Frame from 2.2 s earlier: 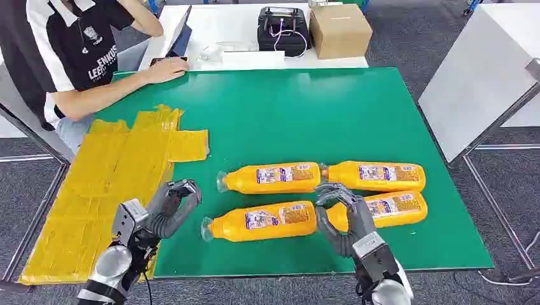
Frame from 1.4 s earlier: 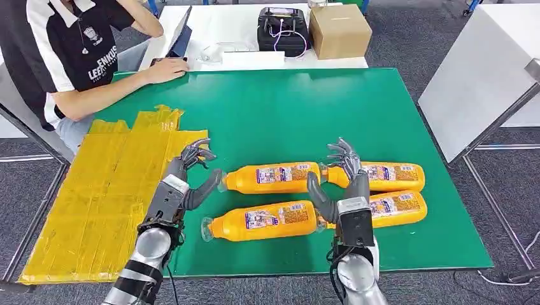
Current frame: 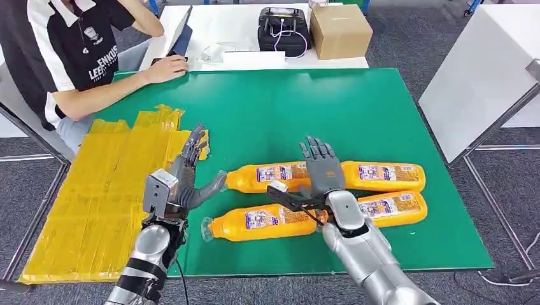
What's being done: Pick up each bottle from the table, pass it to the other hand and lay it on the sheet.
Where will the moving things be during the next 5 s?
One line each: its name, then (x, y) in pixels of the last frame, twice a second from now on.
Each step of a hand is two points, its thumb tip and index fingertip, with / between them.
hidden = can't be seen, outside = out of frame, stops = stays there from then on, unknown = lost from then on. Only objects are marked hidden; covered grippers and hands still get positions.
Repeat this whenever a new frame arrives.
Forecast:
orange detergent bottle: (271, 179) (271, 178) (272, 177) (273, 178) (277, 176) (280, 147) (284, 117) (273, 129) (245, 153) (239, 157) (236, 157)
orange detergent bottle: (262, 222) (262, 227) (263, 232) (264, 235) stops
left robot hand: (223, 174)/(202, 126) (225, 172)/(206, 124) (227, 171)/(209, 122) (231, 172)/(214, 124) (233, 173)/(217, 126) (239, 177)/(223, 128) (249, 185)/(235, 131) (260, 185)/(243, 136) (262, 176)/(240, 143) (260, 174)/(239, 144) (257, 173)/(234, 142)
right robot hand: (291, 192)/(301, 144) (287, 199)/(293, 150) (283, 205)/(284, 156) (288, 198)/(283, 160) (294, 192)/(286, 161) (297, 172)/(300, 139) (299, 153)/(314, 117) (280, 169)/(297, 130) (250, 194)/(265, 154) (244, 197)/(260, 157) (240, 196)/(257, 157)

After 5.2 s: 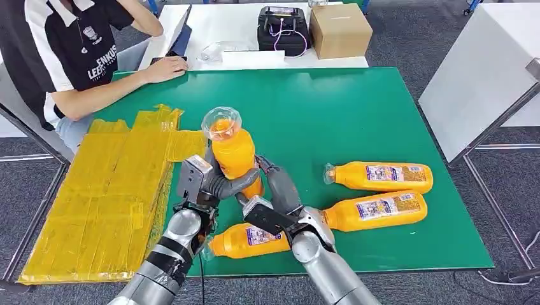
orange detergent bottle: (235, 157) (208, 145) (182, 134) (129, 154) (127, 168) (148, 163) (169, 147) (168, 147) (176, 146) (178, 93) (179, 64)
left robot hand: (256, 172)/(232, 141) (226, 163)/(199, 128) (196, 155)/(165, 115) (156, 163)/(132, 130) (151, 178)/(137, 144) (162, 178)/(151, 135) (171, 178)/(156, 137) (173, 180)/(158, 142) (157, 143)/(112, 107) (145, 133)/(90, 96) (150, 132)/(98, 94)
right robot hand: (239, 195)/(256, 158) (241, 195)/(264, 144) (244, 195)/(272, 130) (258, 193)/(298, 125) (260, 193)/(295, 127) (254, 194)/(282, 129) (251, 195)/(273, 131) (246, 202)/(254, 140) (256, 230)/(238, 183) (270, 241)/(245, 198) (274, 258)/(249, 212)
human hand: (177, 59)/(187, 63) (177, 59)/(188, 63) (177, 59)/(188, 63) (177, 58)/(187, 63) (177, 58)/(187, 62) (177, 59)/(187, 63) (176, 61)/(187, 65) (172, 70)/(185, 77) (157, 117)/(173, 108) (166, 99)/(164, 72) (179, 79)/(182, 72)

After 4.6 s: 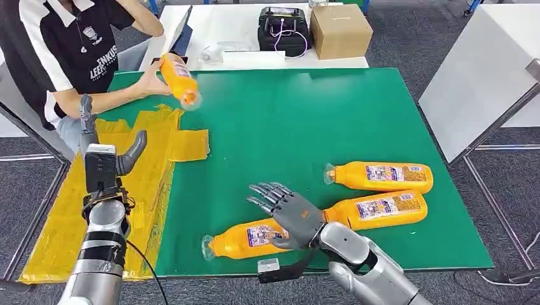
orange detergent bottle: (178, 80) (179, 60) stops
orange detergent bottle: (264, 236) (264, 236) (264, 236) (264, 236) (264, 235) (261, 231) (248, 223) (247, 212) (249, 200) (246, 172) (252, 160)
left robot hand: (143, 132)/(87, 96) (152, 132)/(100, 93) (157, 131)/(105, 92) (160, 131)/(109, 91) (165, 130)/(114, 90) (169, 130)/(120, 90) (177, 129)/(131, 88) (181, 130)/(136, 89) (184, 131)/(140, 90) (188, 137)/(142, 94) (191, 140)/(144, 95)
right robot hand: (273, 242)/(248, 199) (275, 261)/(249, 216) (282, 262)/(256, 217) (290, 257)/(265, 213) (296, 253)/(274, 210) (290, 248)/(274, 202) (278, 236)/(259, 192) (275, 227)/(258, 187) (275, 220)/(262, 182) (269, 200)/(268, 159) (272, 193)/(278, 150)
human hand: (170, 92)/(162, 62) (182, 76)/(187, 75) (178, 68)/(186, 74) (171, 62)/(179, 69) (166, 58)/(174, 66) (162, 56)/(170, 64) (163, 54)/(170, 61) (163, 55)/(170, 62) stops

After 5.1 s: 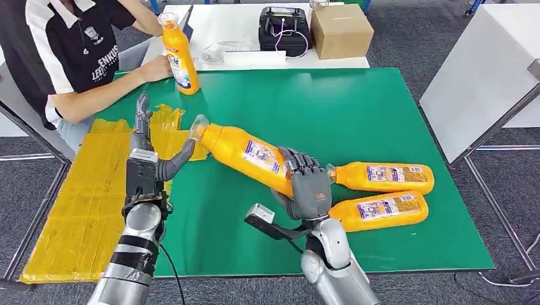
orange detergent bottle: (254, 158) (276, 132) (272, 131) (263, 134) (239, 150) (235, 150) (230, 151) (212, 144) (185, 155) (157, 183) (155, 190)
left robot hand: (192, 141)/(144, 94) (219, 169)/(212, 113) (235, 178)/(233, 117) (250, 183)/(246, 122) (259, 173)/(233, 126) (256, 172)/(242, 124) (250, 170)/(247, 127) (232, 152)/(219, 119) (208, 160)/(192, 130) (184, 190)/(175, 157) (181, 199)/(176, 162)
right robot hand: (273, 192)/(280, 149) (283, 173)/(304, 134) (270, 176)/(295, 138) (255, 182)/(282, 145) (233, 196)/(259, 162) (231, 197)/(257, 161) (230, 198)/(253, 161) (227, 212)/(247, 161) (239, 220)/(263, 157) (261, 219)/(293, 150) (261, 219)/(293, 149)

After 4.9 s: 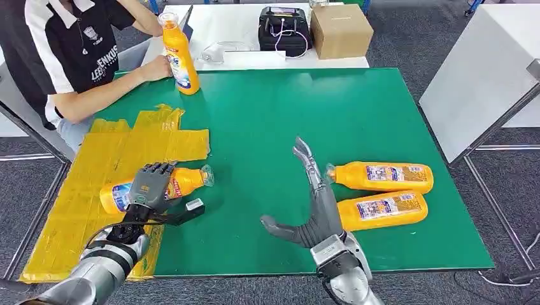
orange detergent bottle: (154, 190) (156, 190) (161, 190) (174, 181) (179, 168) (179, 163) (179, 163) (179, 164) (180, 165) (179, 160) (177, 154)
left robot hand: (181, 200)/(176, 163) (183, 198)/(179, 154) (190, 198)/(184, 153) (200, 197)/(194, 152) (207, 192)/(196, 148) (205, 187)/(187, 141) (189, 179)/(168, 128) (193, 179)/(174, 126) (208, 185)/(196, 131) (213, 180)/(201, 128) (217, 176)/(206, 126)
right robot hand: (262, 219)/(294, 149) (257, 221)/(287, 151) (256, 220)/(284, 151) (254, 219)/(280, 152) (253, 219)/(278, 152) (273, 211)/(297, 147) (325, 190)/(347, 134) (371, 176)/(388, 125) (412, 166)/(423, 120) (404, 179)/(410, 134) (396, 192)/(397, 148)
human hand: (166, 57)/(174, 65) (166, 57)/(174, 65) (166, 57)/(174, 65) (165, 56)/(172, 63) (165, 77)/(170, 86) (169, 117)/(167, 129) (169, 126)/(160, 136) (170, 131)/(157, 142) (170, 136)/(157, 147) (165, 136)/(156, 149) (160, 137)/(155, 151)

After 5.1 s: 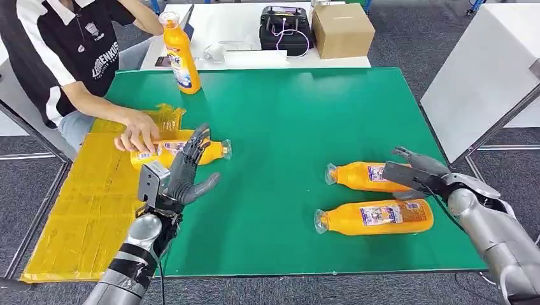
orange detergent bottle: (177, 153) (193, 125) (182, 87) (180, 78) (181, 76) stops
orange detergent bottle: (382, 177) (382, 177) (378, 174) (372, 173) (365, 173) (316, 138) (296, 140) (272, 154) (249, 164) (245, 165) (244, 167)
left robot hand: (218, 175)/(207, 126) (219, 176)/(207, 127) (225, 176)/(212, 129) (226, 178)/(213, 131) (226, 179)/(213, 133) (235, 185)/(223, 134) (246, 189)/(236, 135) (253, 190)/(242, 142) (257, 189)/(241, 152) (256, 184)/(240, 154) (256, 182)/(240, 152)
right robot hand: (395, 195)/(394, 151) (405, 196)/(405, 153) (392, 193)/(399, 157) (384, 191)/(390, 159) (380, 190)/(382, 161) (331, 167)/(342, 131) (297, 173)/(320, 141) (266, 191)/(292, 160) (246, 207)/(268, 173) (241, 208)/(263, 174) (232, 211)/(261, 170)
human hand: (159, 137)/(154, 152) (166, 111)/(172, 136) (167, 89)/(191, 107) (167, 88)/(186, 100) (168, 91)/(175, 99) (163, 63)/(168, 69) (165, 58)/(171, 66) stops

